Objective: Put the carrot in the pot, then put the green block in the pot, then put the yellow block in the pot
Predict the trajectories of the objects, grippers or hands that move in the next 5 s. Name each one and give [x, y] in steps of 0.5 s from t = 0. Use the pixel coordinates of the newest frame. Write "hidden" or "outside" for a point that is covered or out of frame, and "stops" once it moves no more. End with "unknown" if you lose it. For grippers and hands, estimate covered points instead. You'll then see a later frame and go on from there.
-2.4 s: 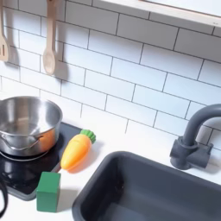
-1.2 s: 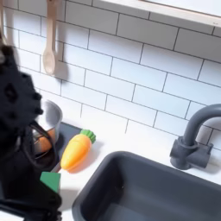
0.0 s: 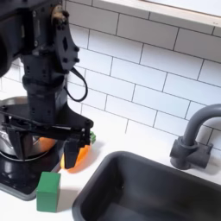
gripper: [48, 151] [48, 151] [48, 152] [58, 140] [72, 142] [77, 138] [74, 140] [75, 142] [74, 146] [72, 149] [73, 150]

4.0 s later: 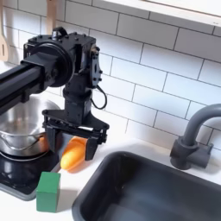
gripper: [74, 146] [72, 149] [73, 150] [72, 154] [71, 155] [73, 148] [77, 150] [77, 149] [71, 147] [69, 149] [67, 157]

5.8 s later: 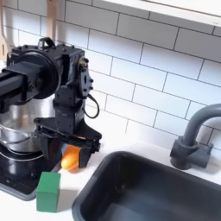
orange toy carrot: [78, 150] [76, 150] [76, 150] [76, 150] [75, 150] [77, 150] [79, 151] [78, 151] [78, 151] [78, 148] [78, 145]
gripper: [67, 155] [66, 157] [65, 158] [63, 160] [59, 159] [72, 161] [75, 158] [73, 151] [73, 151] [73, 150] [68, 142]

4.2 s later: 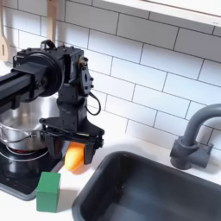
orange toy carrot: [78, 151] [78, 147] [78, 144] [81, 146] [83, 148] [82, 146] stops
stainless steel pot: [27, 122] [27, 120] [26, 118] stops
gripper: [73, 151] [71, 147] [67, 142] [67, 155] [70, 158] [68, 153] [65, 140] [64, 144] [66, 146] [73, 149] [78, 149]

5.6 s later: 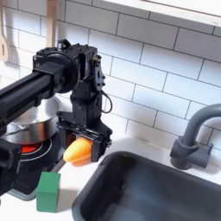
orange toy carrot: [84, 146] [82, 147] [82, 149] [76, 142] [67, 129] [55, 115] [41, 104] [35, 107] [33, 106] [29, 112] [26, 118]
gripper: [83, 147] [83, 149] [83, 152] [83, 142] [70, 131] [57, 117] [43, 104] [35, 109] [33, 107] [33, 105] [33, 108]

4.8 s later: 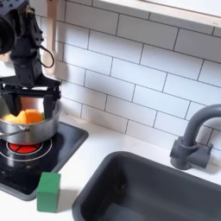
gripper: [33, 106] [40, 106] [53, 116] [56, 135] [54, 151] [51, 162] [48, 168] [54, 175] [52, 181] [48, 188] [46, 192]

